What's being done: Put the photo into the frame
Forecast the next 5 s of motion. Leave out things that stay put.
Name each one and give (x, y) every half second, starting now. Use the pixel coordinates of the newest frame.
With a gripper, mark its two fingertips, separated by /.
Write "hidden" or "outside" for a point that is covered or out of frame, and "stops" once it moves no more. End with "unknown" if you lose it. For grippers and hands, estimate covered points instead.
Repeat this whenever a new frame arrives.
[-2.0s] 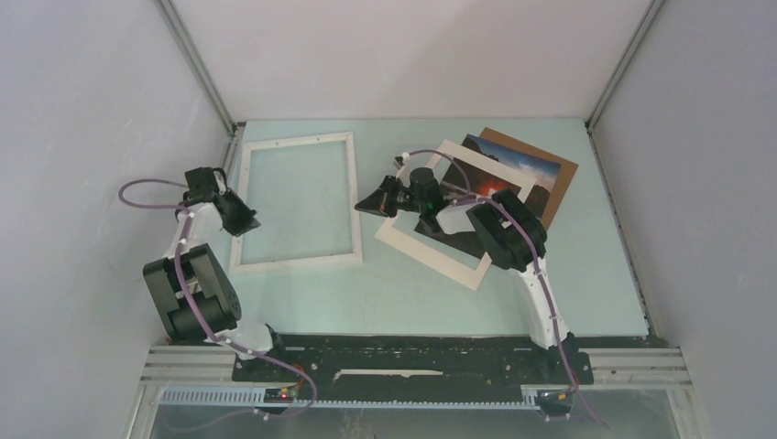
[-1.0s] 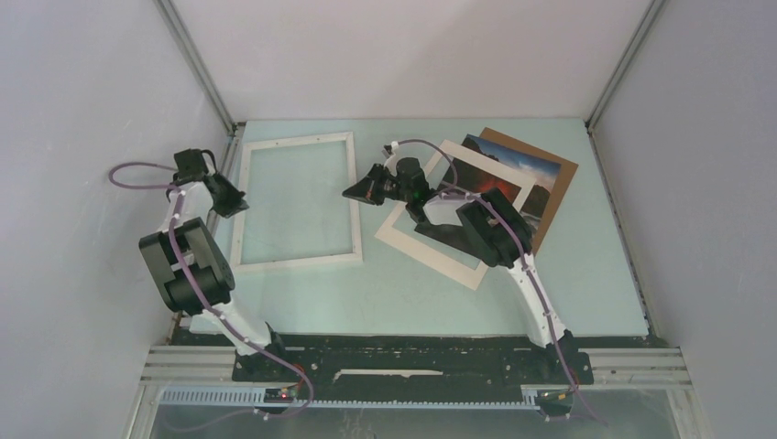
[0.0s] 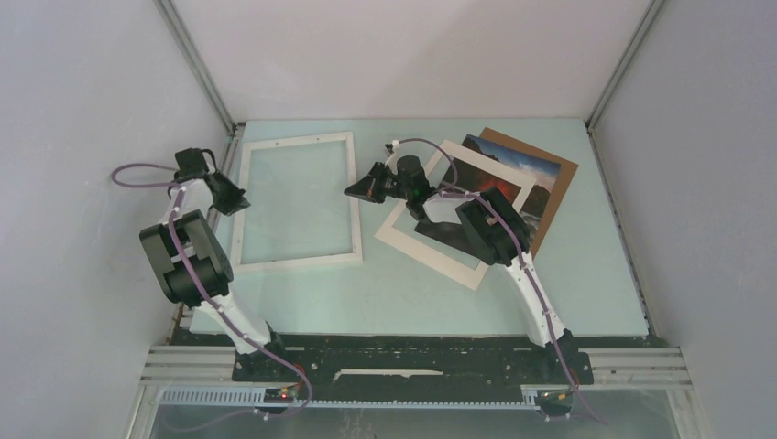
robot's left gripper: (247, 204)/(247, 204) (248, 204)/(248, 204) (246, 204)/(246, 204) (241, 212)/(245, 208) (233, 220)/(244, 208) (219, 220)/(239, 199) (235, 221)/(250, 200) (243, 222)/(257, 199) (237, 216)/(252, 192) (250, 237)/(263, 211) (254, 244)/(269, 216)
robot's right gripper: (348, 189)/(348, 189) (350, 192)/(350, 192) (349, 193)/(349, 193) (345, 193)/(345, 193) (344, 195)/(344, 195) (343, 197)/(346, 200) (343, 203)/(347, 205) (344, 203)/(346, 205) (352, 193)/(352, 193) (348, 182)/(348, 182) (350, 182)/(350, 182)

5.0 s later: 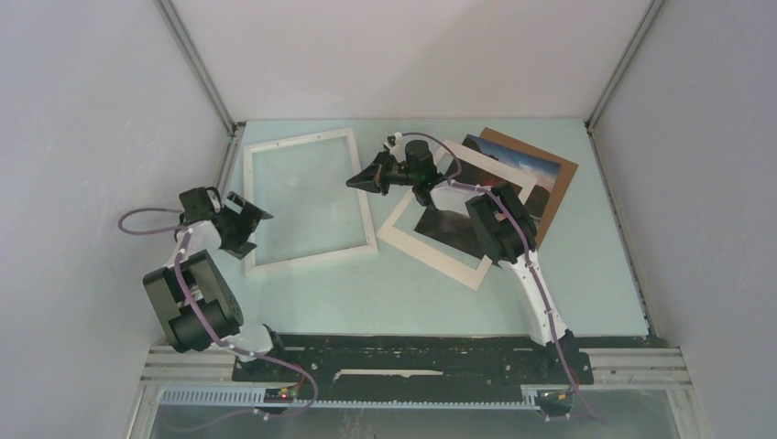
robot's left gripper: (255, 244)/(270, 217) (267, 243)/(279, 215) (272, 245)/(278, 217) (265, 237)/(265, 217) (267, 250)/(275, 221) (272, 236)/(274, 210) (270, 226)/(270, 208) (271, 230)/(272, 225) (268, 231)/(269, 231) (269, 230)/(269, 230) (262, 228)/(262, 228)
robot's right gripper: (349, 182)/(349, 182) (349, 181)/(349, 181) (350, 181)/(350, 181) (349, 181)/(349, 181) (350, 181)/(350, 181) (351, 180)/(351, 180) (351, 181)/(351, 181) (351, 183)/(351, 183) (356, 189)/(358, 192) (360, 185)/(360, 185) (362, 200)/(362, 200)

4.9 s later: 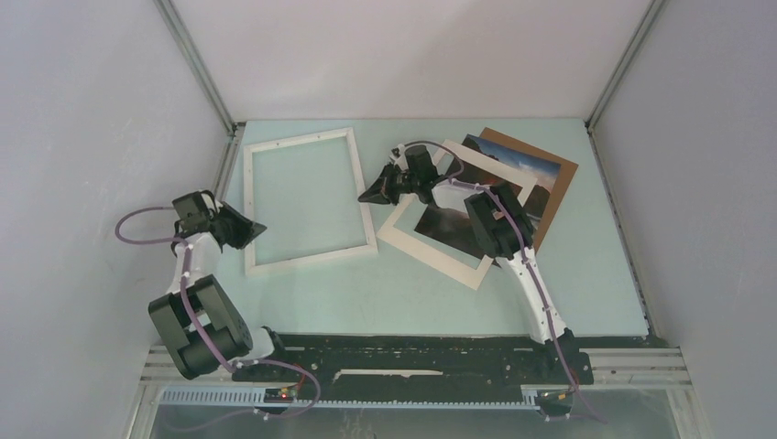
robot's left gripper: (263, 228)/(263, 228) (261, 229)/(261, 229) (264, 236)/(267, 229) (267, 242)/(271, 222) (266, 233)/(272, 208) (257, 242)/(270, 216) (269, 247)/(283, 222) (272, 233)/(279, 211) (278, 237)/(281, 220) (279, 236)/(280, 233) (271, 235)/(271, 235)

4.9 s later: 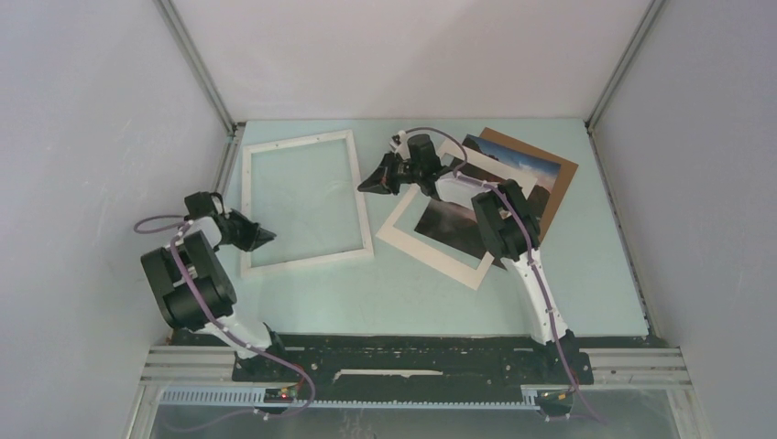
robot's left gripper: (273, 235)/(273, 235) (263, 233)/(263, 233) (259, 226)/(259, 226) (257, 225)/(257, 225) (255, 222)/(255, 222) (255, 221)/(255, 221) (257, 223)/(257, 223) (256, 226)/(256, 226) (253, 226)/(253, 226) (259, 239)/(259, 239) (259, 242)/(259, 242)
robot's right gripper: (360, 188)/(360, 188) (360, 200)/(360, 200) (361, 202)/(361, 202) (358, 200)/(358, 200) (358, 200)/(358, 200) (358, 199)/(358, 199) (360, 203)/(360, 203) (359, 204)/(359, 204) (358, 204)/(358, 204) (355, 195)/(357, 197) (348, 185)/(353, 189)

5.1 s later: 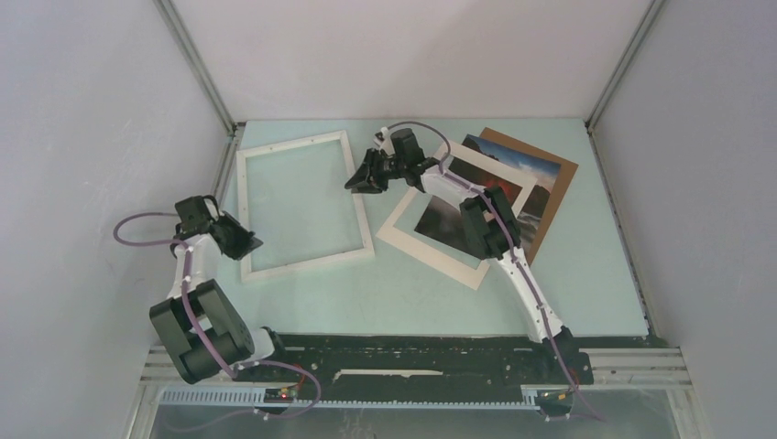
robot's left gripper: (259, 242)/(259, 242) (264, 249)/(264, 249) (266, 249)/(266, 249) (272, 255)/(277, 247) (270, 254)/(280, 229) (273, 239)/(280, 220) (272, 223)/(273, 221) (270, 227)/(270, 227) (255, 212)/(255, 212) (248, 204)/(248, 204) (249, 207)/(249, 207)
robot's right gripper: (349, 185)/(354, 189) (346, 193)/(349, 194) (344, 191)/(344, 191) (354, 193)/(354, 193) (355, 192)/(355, 192) (355, 192)/(355, 192) (356, 192)/(356, 192) (354, 190)/(354, 190) (347, 184)/(347, 184) (340, 177)/(340, 177) (339, 177)/(339, 177)

